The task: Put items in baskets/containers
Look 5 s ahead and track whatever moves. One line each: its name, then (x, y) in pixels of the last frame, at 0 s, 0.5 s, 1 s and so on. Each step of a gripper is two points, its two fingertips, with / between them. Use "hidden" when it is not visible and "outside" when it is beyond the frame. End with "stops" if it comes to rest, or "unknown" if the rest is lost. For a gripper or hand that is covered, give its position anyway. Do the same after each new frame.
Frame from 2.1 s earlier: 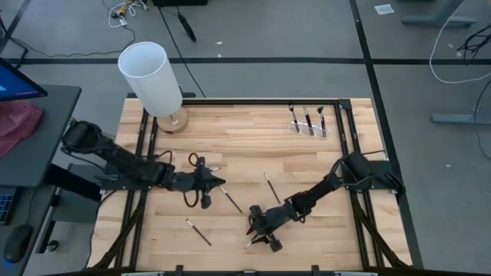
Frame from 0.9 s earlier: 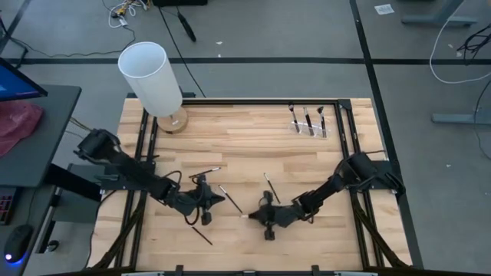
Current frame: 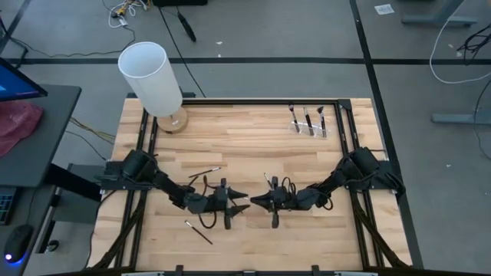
thin black makeup brush: (259, 202) (259, 202) (259, 203) (256, 204) (257, 203) (267, 196) (297, 142) (309, 120) stops
robot's left gripper: (248, 197)/(250, 206) (249, 196)/(250, 201) (250, 202)/(250, 202) (250, 200)/(250, 200) (250, 200)/(250, 201) (248, 198)/(248, 203) (237, 187)/(240, 197) (240, 187)/(242, 196) (247, 172)/(250, 180) stops
robot's right gripper: (251, 200)/(251, 200) (251, 201)/(251, 201) (252, 202)/(252, 199) (260, 206)/(261, 195) (250, 204)/(251, 199) (259, 194)/(259, 193) (290, 141)/(290, 141) (305, 113)/(305, 113) (310, 111)/(311, 110) (309, 119)/(310, 118) (305, 116)/(311, 114)

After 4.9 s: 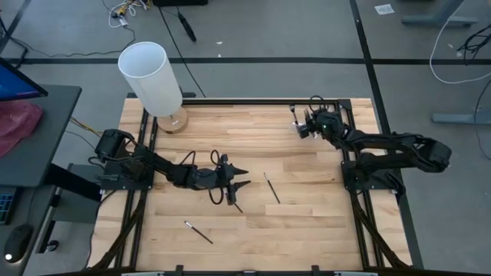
robot's left gripper: (248, 172)/(251, 181) (248, 175)/(250, 183) (237, 174)/(239, 182) (227, 172)/(230, 180) (227, 168)/(230, 175) (227, 165)/(231, 172) (227, 164)/(231, 171) (228, 165)/(231, 173) (232, 178)/(233, 187) (243, 181)/(243, 192) (254, 176)/(254, 188)
robot's right gripper: (306, 117)/(311, 115) (307, 115)/(314, 112) (278, 151)/(281, 148) (263, 183)/(264, 181) (266, 184)/(272, 175) (269, 186)/(274, 181) (277, 184)/(277, 184) (277, 189)/(278, 189) (269, 189)/(269, 189) (258, 183)/(258, 182) (254, 187)/(254, 186)

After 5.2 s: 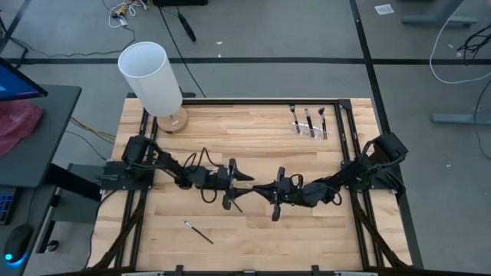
thin black makeup brush: (262, 192) (262, 192) (262, 193) (260, 194) (258, 192) (261, 190) (267, 187) (279, 160) (293, 121) (297, 114) (296, 117)
robot's left gripper: (255, 179)/(254, 189) (254, 181)/(252, 192) (254, 185)/(253, 191) (253, 189)/(253, 190) (255, 186)/(255, 187) (263, 188)/(263, 188) (263, 185)/(263, 188) (243, 172)/(244, 181) stops
robot's right gripper: (253, 189)/(253, 189) (254, 191)/(254, 190) (254, 191)/(254, 190) (255, 194)/(255, 191) (268, 195)/(269, 186) (260, 196)/(261, 189) (262, 193)/(263, 192) (271, 165)/(271, 165) (291, 106)/(291, 106) (295, 111)/(296, 110) (295, 115)/(298, 113)

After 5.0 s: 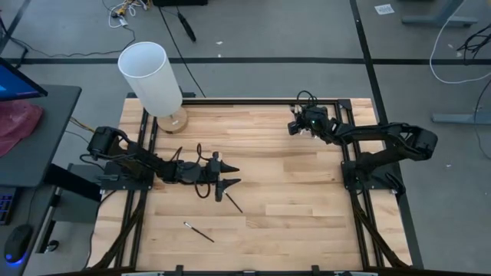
robot's left gripper: (240, 170)/(241, 179) (240, 170)/(241, 179) (237, 173)/(237, 183) (209, 173)/(210, 181) (204, 166)/(207, 174) (206, 166)/(208, 174) (206, 162)/(209, 170) (209, 164)/(212, 171) (210, 168)/(212, 175) (211, 175)/(211, 176) (214, 176)/(214, 177)
robot's right gripper: (295, 114)/(298, 113) (292, 106)/(299, 102) (266, 157)/(267, 152) (247, 185)/(248, 180) (245, 183)/(247, 179) (245, 182)/(246, 178) (245, 182)/(246, 178) (243, 182)/(244, 178) (242, 182)/(243, 178) (243, 183)/(244, 178) (248, 181)/(249, 177)

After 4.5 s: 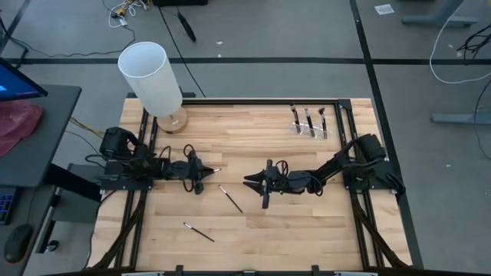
black brush with silver tip: (206, 172) (210, 174) (217, 175) (225, 174) (230, 173) (230, 173) (230, 173) (230, 174) (232, 174) (265, 154) (315, 125)
robot's left gripper: (211, 175)/(211, 176) (214, 177)/(215, 177) (227, 173)/(227, 174) (235, 170)/(235, 170) (239, 172)/(239, 173) (239, 173)/(239, 174) (239, 173)/(239, 174) (239, 173)/(239, 174) (239, 173)/(239, 174) (239, 169)/(239, 177) (238, 170)/(239, 178)
robot's right gripper: (243, 182)/(244, 178) (248, 181)/(249, 177) (251, 184)/(252, 180) (244, 179)/(246, 174) (238, 179)/(239, 174) (239, 174)/(240, 171) (239, 175)/(240, 173) (239, 174)/(240, 171) (239, 174)/(239, 173) (259, 161)/(259, 160) (316, 119)/(316, 118)

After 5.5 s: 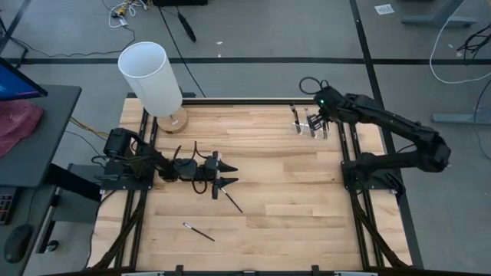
black brush with silver tip: (231, 199) (231, 199) (231, 199) (231, 199) (231, 199) (231, 199) (231, 199) (233, 196) (236, 193) (238, 191) (240, 190)
robot's left gripper: (238, 170)/(239, 179) (238, 170)/(239, 179) (238, 170)/(239, 179) (238, 170)/(239, 179) (238, 170)/(239, 179) (238, 170)/(239, 179) (223, 178)/(225, 186) (196, 177)/(200, 185) (197, 172)/(201, 180) (197, 171)/(202, 179) (207, 184)/(210, 193)
robot's right gripper: (323, 112)/(324, 112) (319, 117)/(320, 116) (320, 116)/(322, 115) (322, 121)/(324, 120) (322, 118)/(328, 115) (292, 126)/(297, 122) (259, 181)/(260, 177) (229, 201)/(230, 194) (233, 196)/(235, 191) (239, 193)/(239, 192) (243, 185)/(243, 185)

